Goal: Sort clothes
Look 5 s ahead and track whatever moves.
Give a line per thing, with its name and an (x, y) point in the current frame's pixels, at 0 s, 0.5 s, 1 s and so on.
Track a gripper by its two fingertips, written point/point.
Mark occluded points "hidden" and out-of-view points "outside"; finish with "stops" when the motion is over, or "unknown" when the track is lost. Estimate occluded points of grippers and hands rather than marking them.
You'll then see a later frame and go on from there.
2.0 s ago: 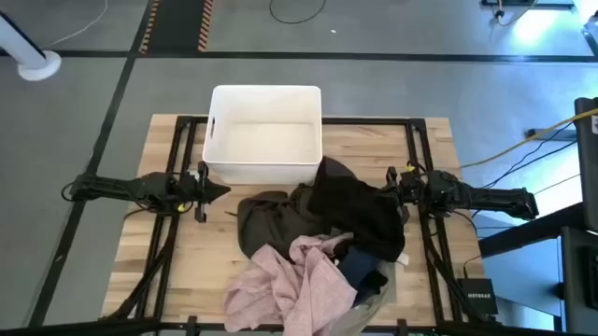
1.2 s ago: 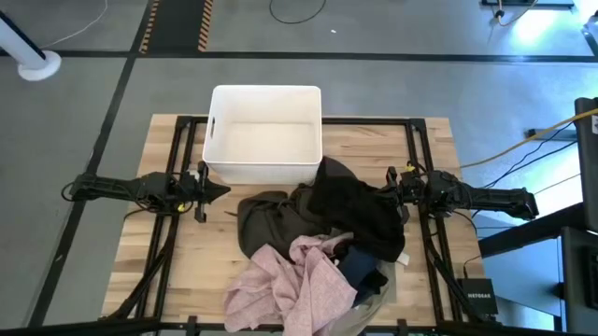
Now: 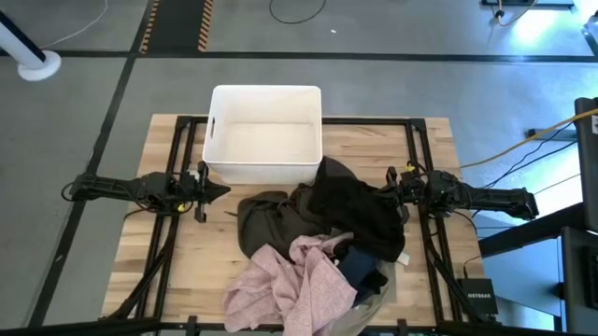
robot's left gripper: (231, 190)/(231, 190) (231, 190)/(231, 190) (231, 190)/(231, 190) (231, 190)/(231, 190) (231, 190)/(231, 190) (232, 190)/(232, 190) (230, 189)/(230, 189) (208, 174)/(208, 174) (254, 185)/(254, 185) (314, 202)/(314, 203) (337, 205)/(336, 223)

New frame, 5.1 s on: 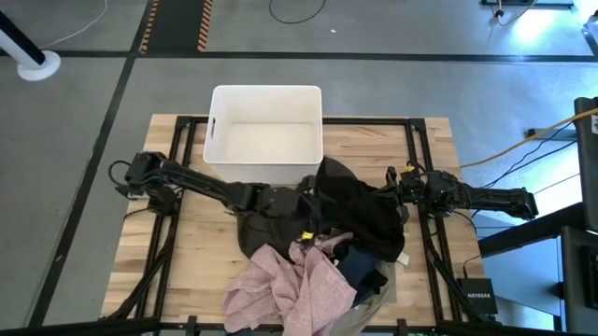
large black garment: (360, 213) (360, 213) (360, 213) (361, 214) (328, 178) (288, 133) (247, 88) (250, 90) (260, 108) (265, 131) (263, 136)
robot's left gripper: (337, 201)/(337, 220) (337, 208)/(337, 226) (338, 221)/(338, 227) (340, 215)/(340, 217) (332, 176)/(332, 178) (289, 98)/(290, 99) (203, 22)/(205, 24) (231, 27)/(233, 29) (256, 72)/(259, 75) (248, 118)/(256, 128) (274, 127)/(280, 140)

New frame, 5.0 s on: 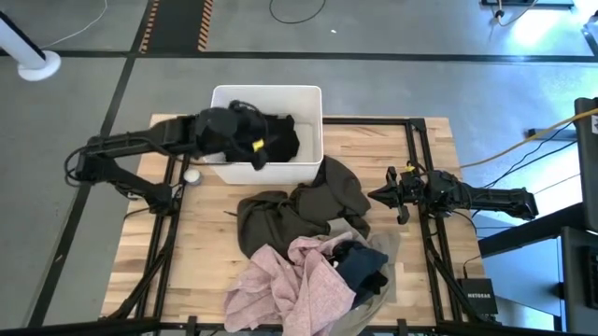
navy blue garment: (356, 271) (356, 271) (356, 271) (356, 271) (356, 271) (356, 271) (351, 265) (339, 249) (341, 254) stops
robot's left gripper: (274, 127)/(280, 140) (294, 163)/(296, 178) (293, 177)/(294, 192) stops
robot's right gripper: (368, 196)/(368, 195) (367, 193)/(367, 192) (369, 190)/(369, 190) (388, 188)/(388, 188) (372, 197)/(372, 196) (368, 245)/(368, 244) (365, 286)/(365, 285) (323, 219)/(323, 219) (343, 206)/(343, 205) (384, 274)/(384, 273) (373, 282)/(373, 266)

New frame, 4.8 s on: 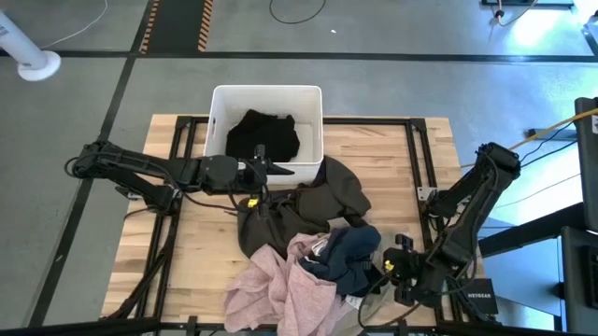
small black garment with tag: (360, 279) (360, 279) (357, 279) (358, 276) (352, 262) (342, 232) (320, 198) (299, 164) (282, 137) (284, 141) (287, 144)
navy blue garment: (342, 258) (342, 258) (342, 258) (343, 256) (336, 248) (321, 240) stops
robot's left gripper: (294, 174)/(296, 189) (294, 174)/(295, 190) (294, 174)/(295, 190) (294, 174)/(295, 190) (294, 174)/(296, 190) (294, 174)/(296, 190) (280, 165)/(282, 181) (271, 162)/(275, 177) (271, 167)/(274, 182) stops
robot's right gripper: (380, 277)/(381, 268) (360, 287)/(359, 267) (361, 282)/(360, 278) (369, 282)/(369, 281) (365, 263)/(365, 261) (348, 189)/(349, 187) (331, 112)/(332, 110) (307, 77)/(308, 75) (301, 119)/(302, 117) (296, 129)/(298, 126) (313, 132)/(317, 119)

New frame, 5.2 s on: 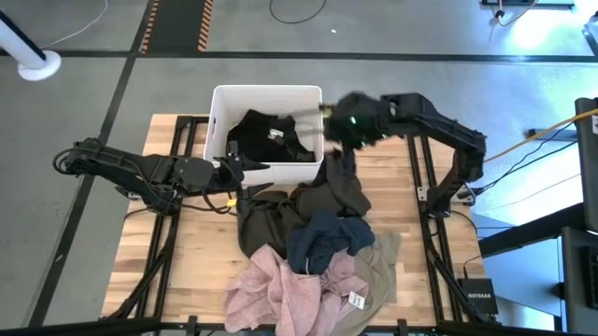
robot's right gripper: (326, 157)/(327, 143) (344, 227)/(341, 212) (347, 256)/(343, 243) (341, 260)/(337, 247) (330, 246)/(328, 233) (326, 243)/(325, 230) (326, 246)/(325, 233) (328, 252)/(326, 232) (344, 264)/(340, 245) (338, 256)/(336, 238) (327, 248)/(325, 230)

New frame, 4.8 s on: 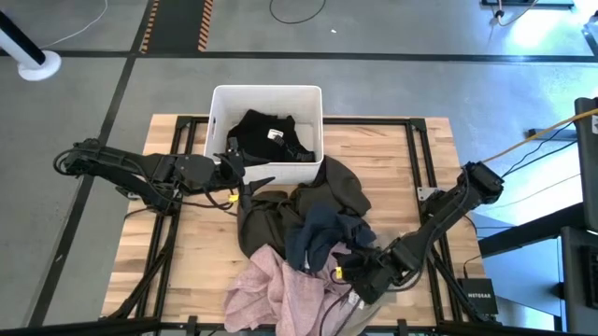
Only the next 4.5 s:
navy blue garment: (324, 236) (320, 235) (314, 231) (309, 228) (307, 223) (312, 211) (320, 201) (309, 176) (300, 150) (287, 130)
robot's right gripper: (332, 251)/(330, 234) (316, 245)/(314, 226) (315, 230)/(315, 221) (318, 223)/(318, 221) (315, 213)/(315, 212) (323, 195)/(323, 194) (325, 181)/(325, 181) (315, 157)/(315, 156) (310, 128)/(310, 127) (294, 107)/(295, 107)

